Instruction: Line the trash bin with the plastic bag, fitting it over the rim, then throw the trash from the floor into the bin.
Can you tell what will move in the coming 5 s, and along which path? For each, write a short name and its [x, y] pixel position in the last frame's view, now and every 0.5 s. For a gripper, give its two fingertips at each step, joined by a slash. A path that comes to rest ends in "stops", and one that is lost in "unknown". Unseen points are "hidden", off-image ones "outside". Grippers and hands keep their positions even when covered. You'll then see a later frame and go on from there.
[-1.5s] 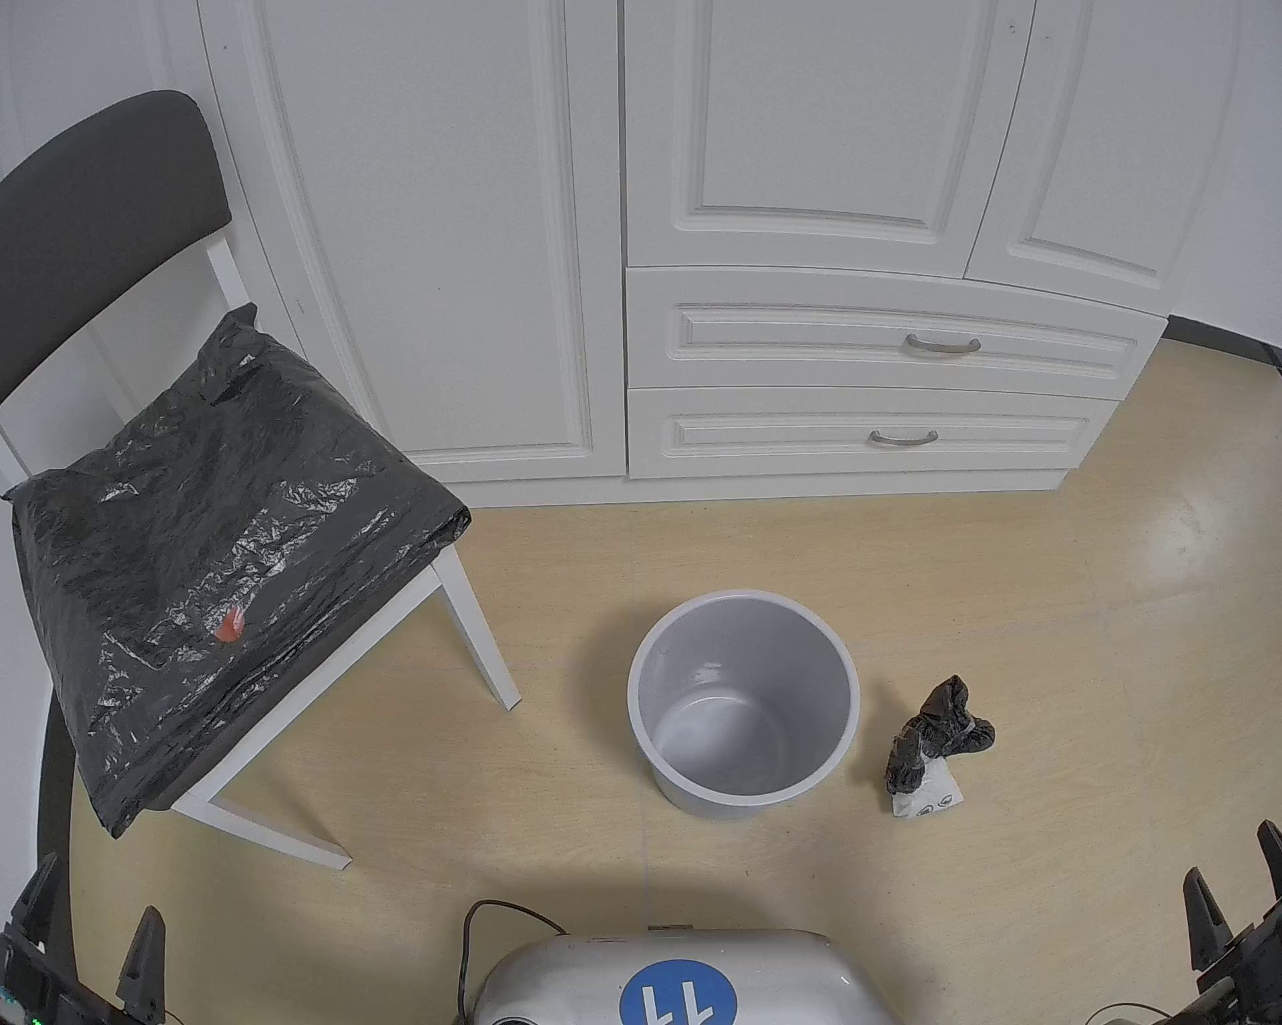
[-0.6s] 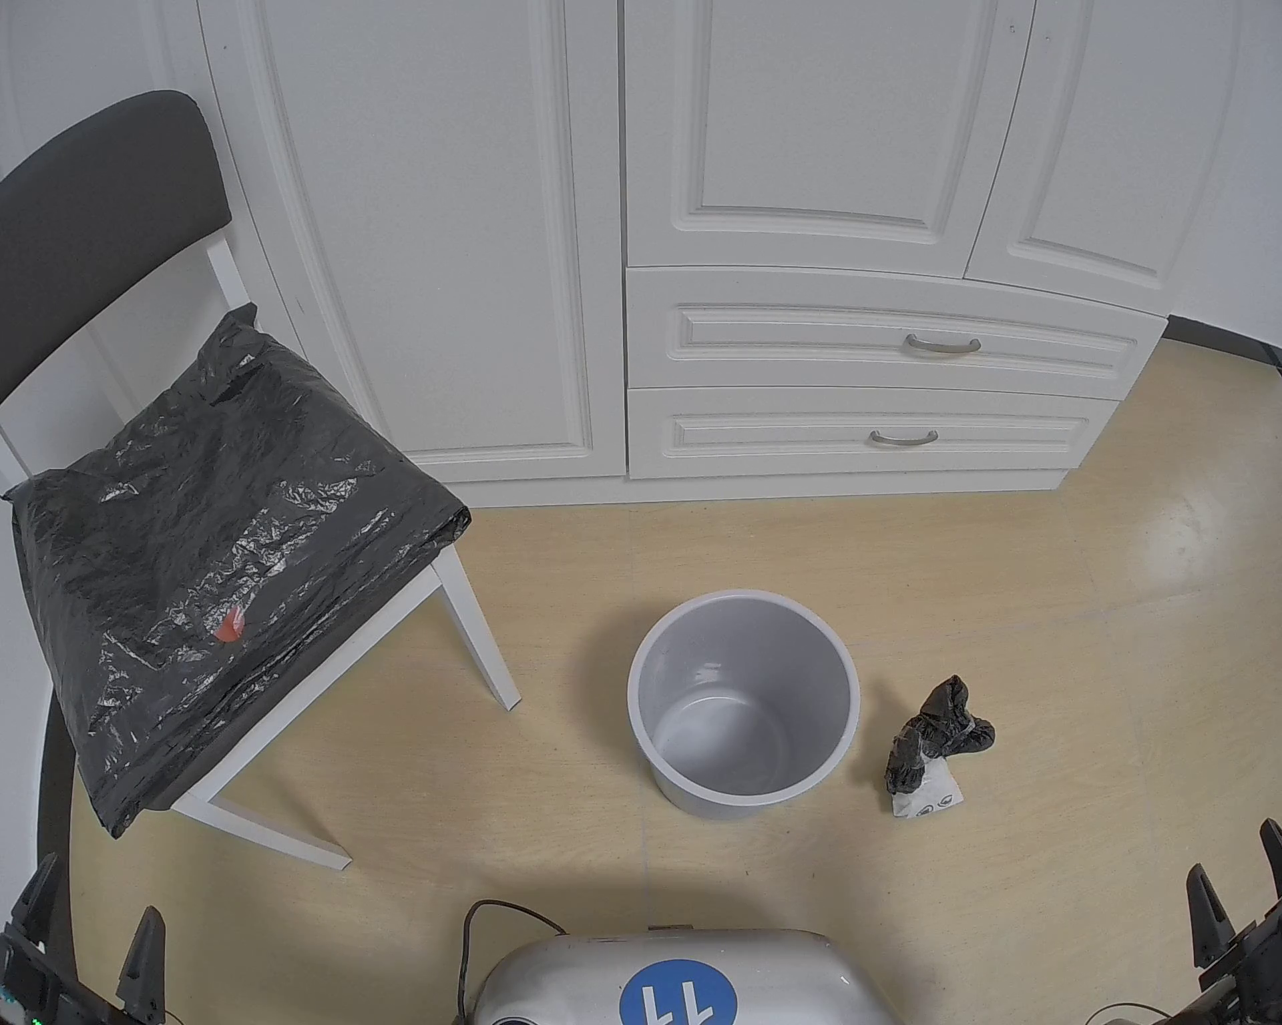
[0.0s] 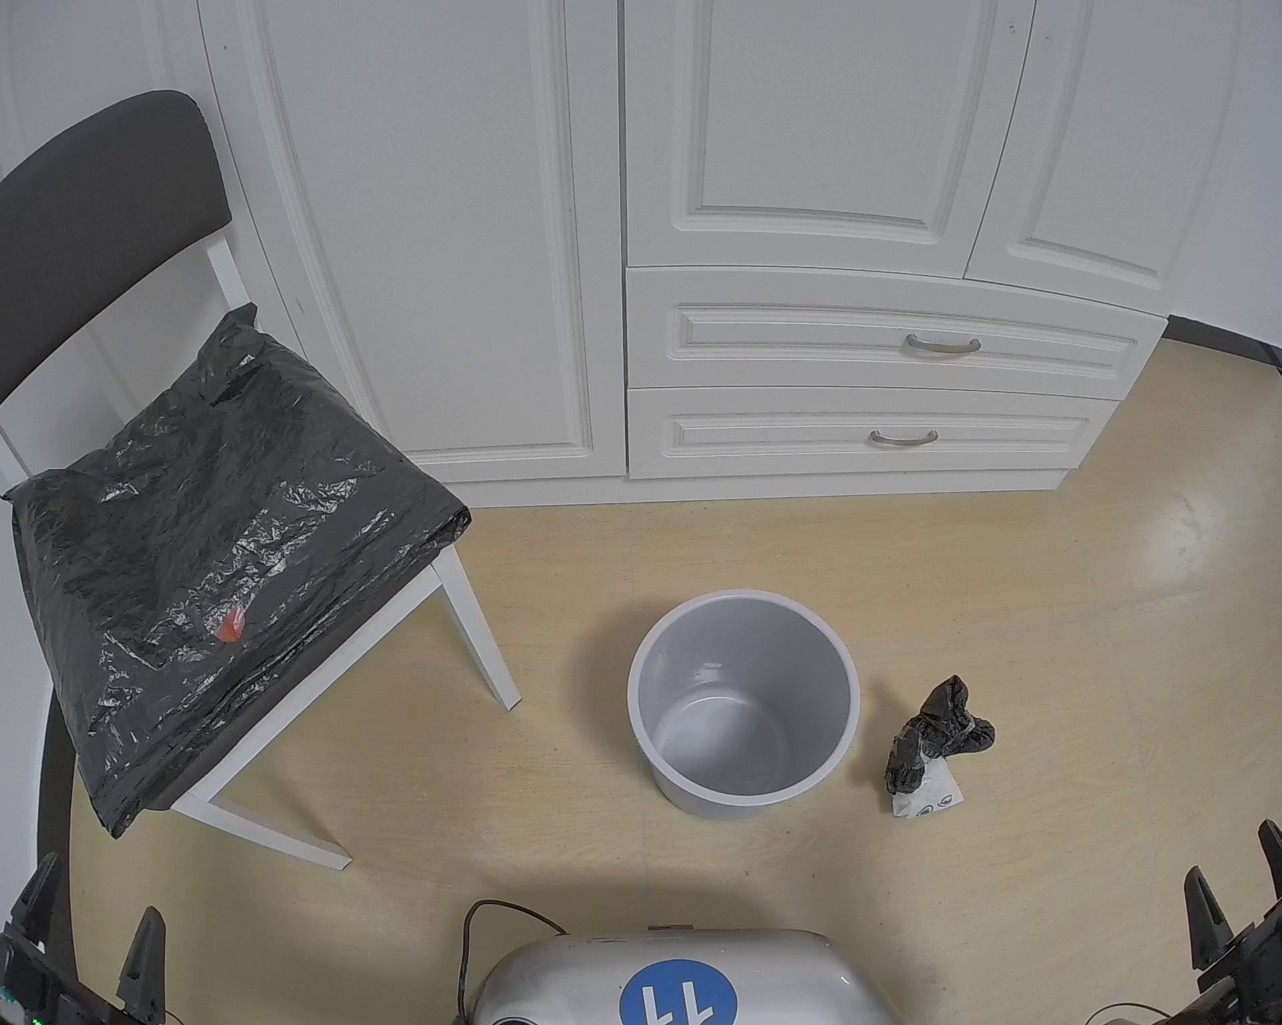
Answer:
black plastic bag: [224, 557] [224, 557] [224, 557] [224, 557] [224, 557] [224, 557] [224, 557] [224, 557] [218, 542] [212, 528] [216, 512]
robot's left gripper: [61, 862]/[155, 914] [61, 863]/[155, 914] [62, 861]/[159, 917] [57, 863]/[146, 907] outside/[67, 857] [10, 718]/[99, 762] [41, 772]/[136, 804] [47, 809]/[140, 842] [29, 757]/[113, 778] outside/[75, 733] [4, 702]/[73, 684]
robot's right gripper: [1192, 873]/[1261, 828] [1193, 873]/[1261, 828] [1184, 882]/[1259, 827] [1190, 875]/[1260, 828] [1232, 851]/outside [1261, 733]/outside [1199, 633]/[1268, 611] [1163, 663]/[1235, 636] [1162, 651]/[1233, 629] stops

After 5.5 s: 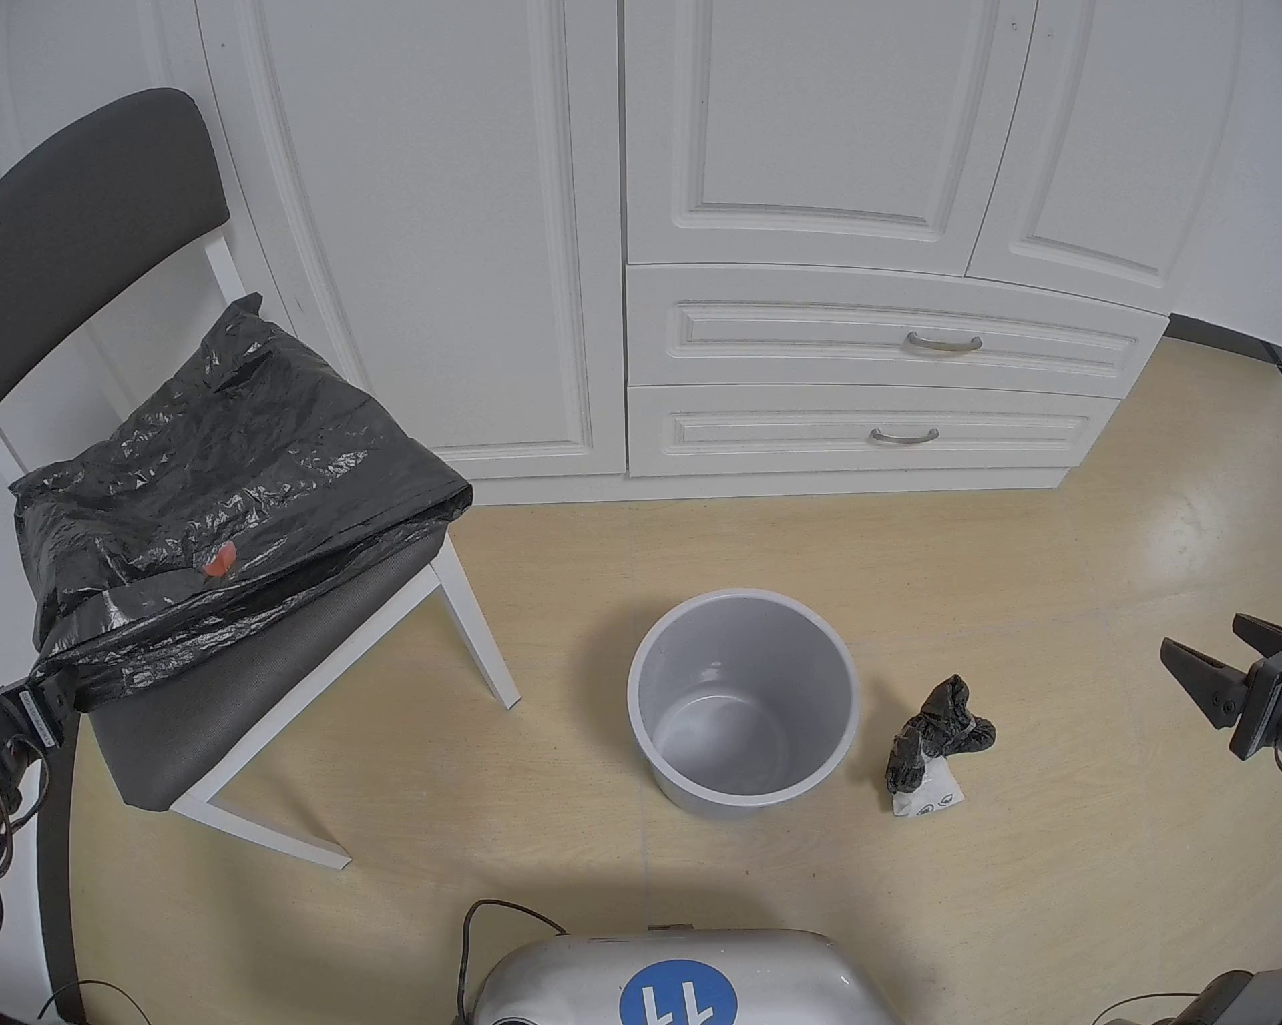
black plastic bag: [224, 506] [226, 513] [252, 521] [297, 522] [347, 491] [382, 453] [406, 440] [420, 430] [419, 424] stops
robot's left gripper: [4, 695]/[70, 667] [38, 686]/[42, 684] [73, 664]/[77, 664] [103, 592]/[107, 595] [164, 436]/[167, 436] [236, 387]/[240, 386] [240, 348]/[245, 346] [247, 331]/[252, 329] [241, 326]/[245, 324] [219, 297]/[221, 295] [192, 240]/[193, 236]
robot's right gripper: [1167, 647]/[1235, 622] [1169, 646]/[1237, 621] [1181, 646]/[1248, 617] [1176, 645]/[1239, 602] [1097, 656]/[1164, 587] [934, 627]/[1036, 569] [881, 651]/[990, 599] [877, 635]/[985, 590] [858, 615]/[968, 578] [833, 573]/[940, 559] [791, 585]/[881, 584]

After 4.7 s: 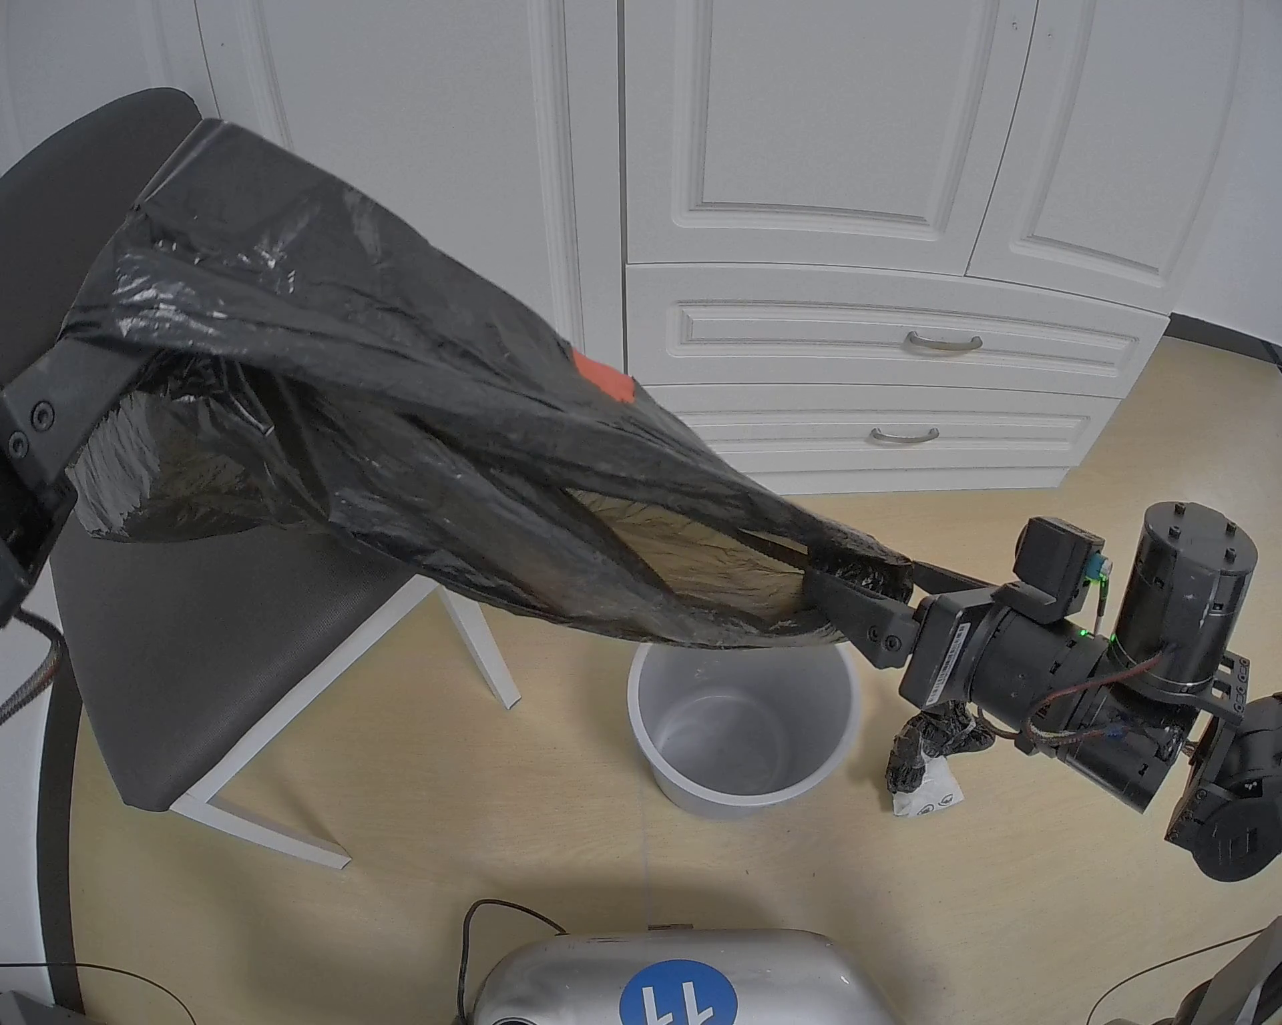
black plastic bag: [417, 416] [418, 416] [419, 416] [421, 416] [513, 454] [725, 530] [921, 613] [942, 649] [922, 698] [910, 706] [901, 704]
robot's left gripper: [209, 272]/[210, 269] [193, 244]/[194, 240] [194, 244]/[195, 241] [199, 245]/[200, 241] [254, 293]/[257, 291] [504, 429]/[512, 431] [717, 552]/[726, 554] [748, 622]/[756, 623] [727, 676]/[734, 676] [778, 654]/[785, 655] [849, 663]/[856, 665]
robot's right gripper: [811, 578]/[912, 571] [798, 576]/[887, 579] [827, 583]/[916, 580] [846, 595]/[854, 595] [914, 540]/[917, 540] [1063, 520]/[1066, 521] [1162, 478]/[1164, 479] [1156, 512]/[1159, 512] [1100, 579]/[1102, 577] [1039, 653]/[1043, 650] [959, 644]/[963, 641]

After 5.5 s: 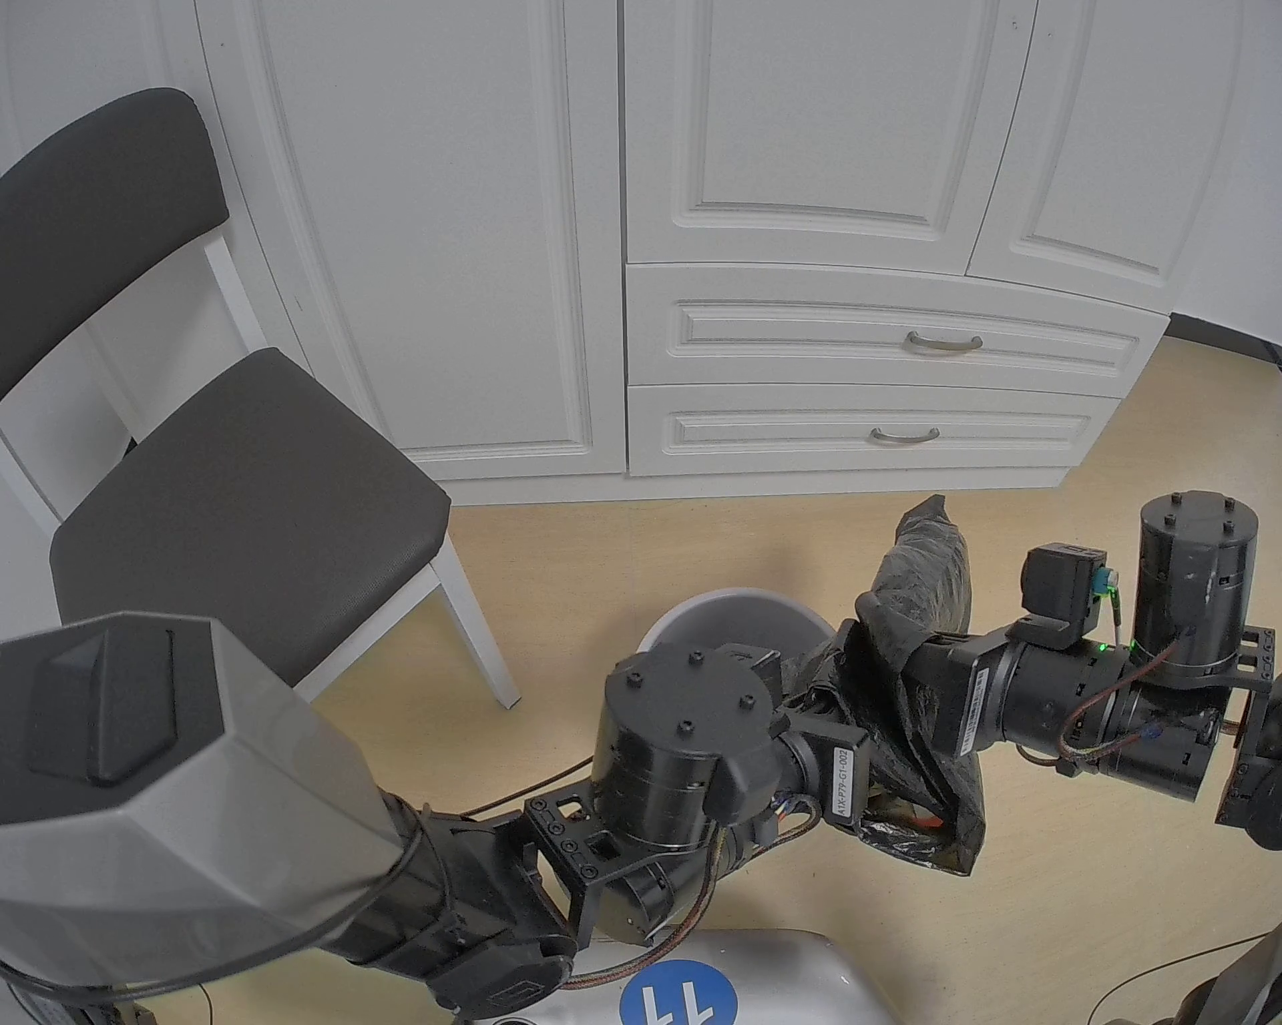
black plastic bag: [891, 701] [891, 706] [895, 707] [891, 681] [897, 671] [902, 676] [899, 684] [882, 679] [864, 646] [851, 631] [839, 627]
robot's left gripper: [840, 692]/[848, 693] [830, 697]/[838, 698] [830, 687]/[838, 688] [840, 679]/[848, 680] [781, 675]/[914, 684] [823, 682]/[955, 699] [854, 722]/[980, 755] [860, 722]/[983, 755] [858, 667]/[983, 687] [826, 631]/[951, 639] [880, 637]/[887, 638]
robot's right gripper: [880, 643]/[886, 641] [896, 617]/[902, 616] [896, 612]/[902, 611] [867, 620]/[873, 619] [864, 580]/[869, 581] [861, 582]/[867, 583] [859, 588]/[865, 589] [853, 589]/[859, 590] [836, 593]/[842, 594] stops

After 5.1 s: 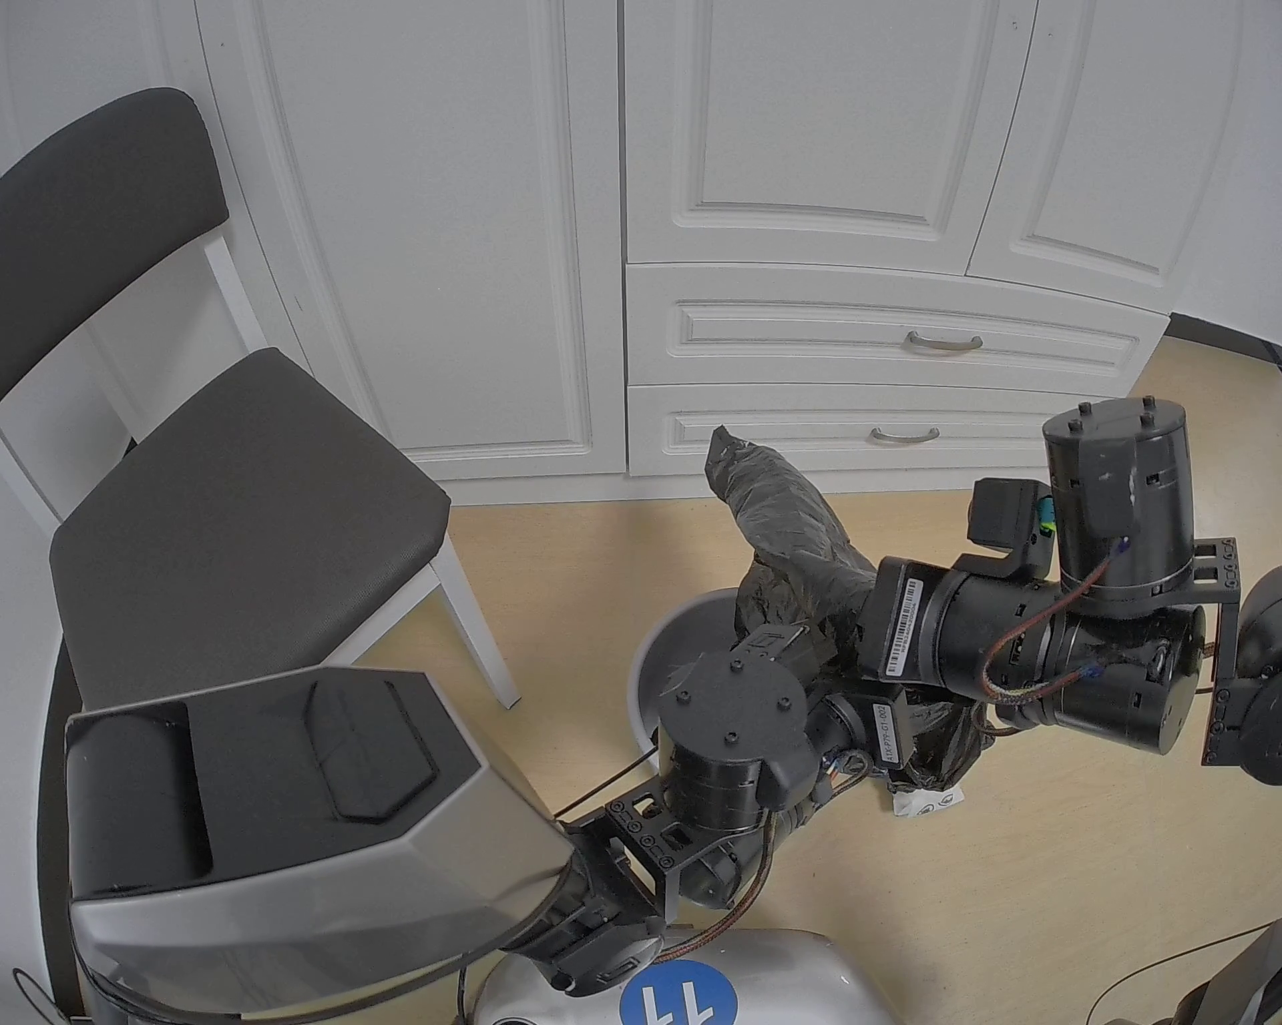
black plastic bag: [837, 627] [837, 639] [813, 666] [743, 679] [711, 680] [711, 697] [695, 747] [701, 717] [723, 695] [745, 697] [766, 707]
robot's left gripper: [879, 639]/[886, 639] [871, 659]/[878, 660] [824, 653]/[832, 654] [715, 705]/[720, 708] [669, 701]/[674, 704] [681, 710]/[686, 713] [660, 739]/[665, 742] [672, 678]/[677, 679] [708, 638]/[713, 639] [728, 626]/[734, 626] [761, 673]/[776, 674]
robot's right gripper: [835, 600]/[841, 601] [804, 582]/[913, 596] [926, 524]/[1020, 545] [956, 580]/[1040, 575] [914, 588]/[949, 588] [830, 569]/[834, 571] [763, 718]/[768, 719] [752, 692]/[757, 693] [841, 596]/[845, 598] [909, 538]/[913, 540] [926, 543]/[930, 545]

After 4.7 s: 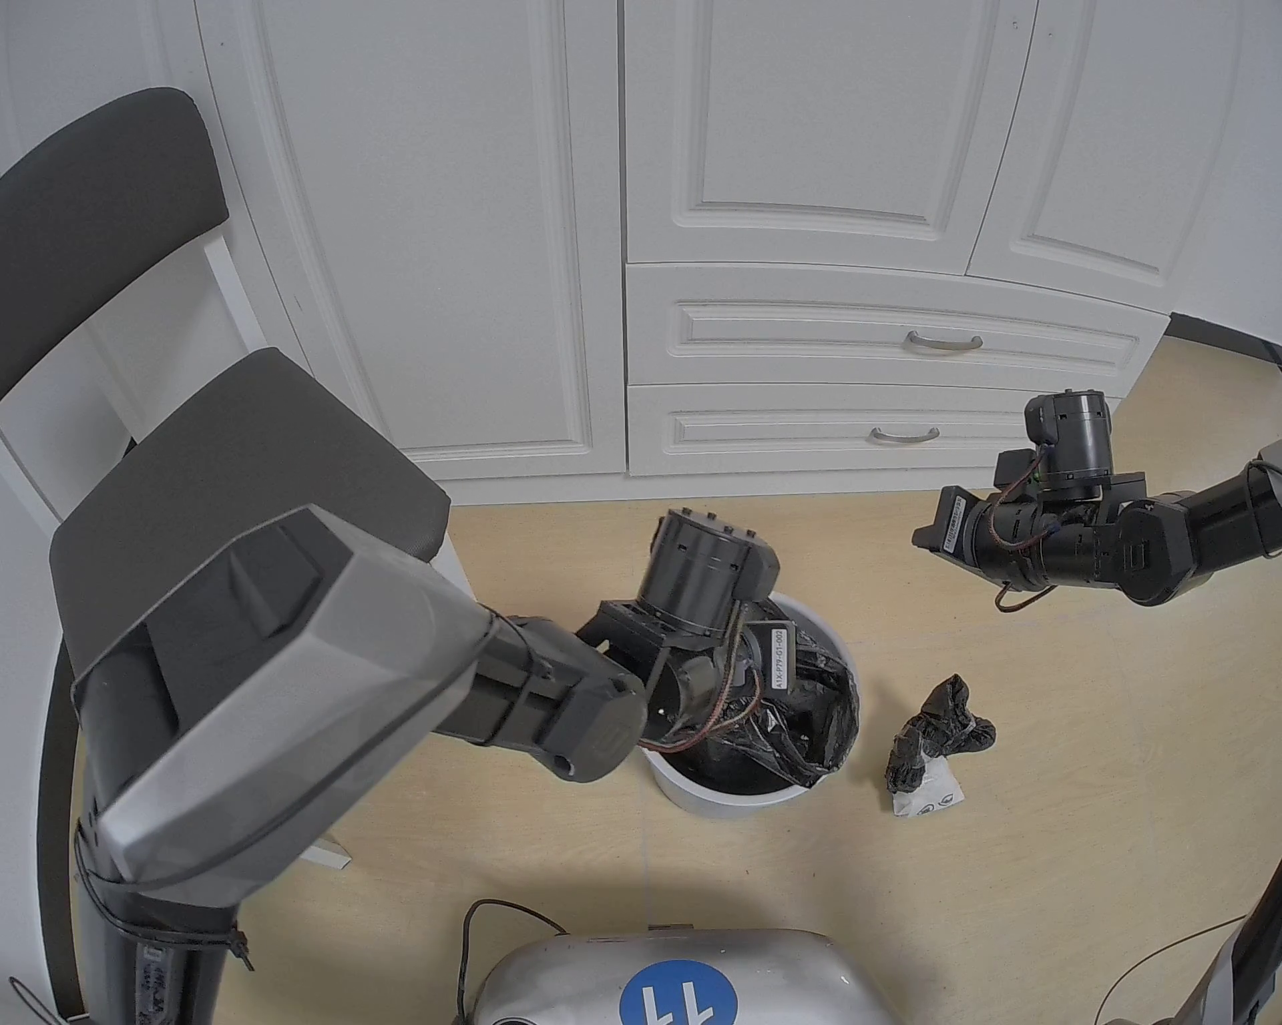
black plastic bag: [757, 701] [771, 711] [755, 692] [745, 680] [743, 677] [746, 675] [759, 666] [760, 665] [758, 666] [764, 663] [790, 670]
robot's left gripper: [751, 643]/[758, 643] [726, 670]/[813, 673] [639, 691]/[758, 701] [613, 702]/[730, 727] [615, 703]/[731, 728] [611, 710]/[727, 735] [615, 709]/[730, 735] [681, 683]/[787, 725] [720, 696]/[808, 732] [704, 720]/[710, 721] [678, 714]/[684, 713]
robot's right gripper: [916, 540]/[920, 542] [928, 544]/[932, 546] [918, 588]/[922, 588] [858, 666]/[863, 666] [830, 664]/[883, 653] [833, 690]/[915, 670] [865, 689]/[869, 688] [853, 695]/[857, 694] [852, 689]/[856, 688] [859, 697]/[864, 695] [906, 739]/[910, 736]

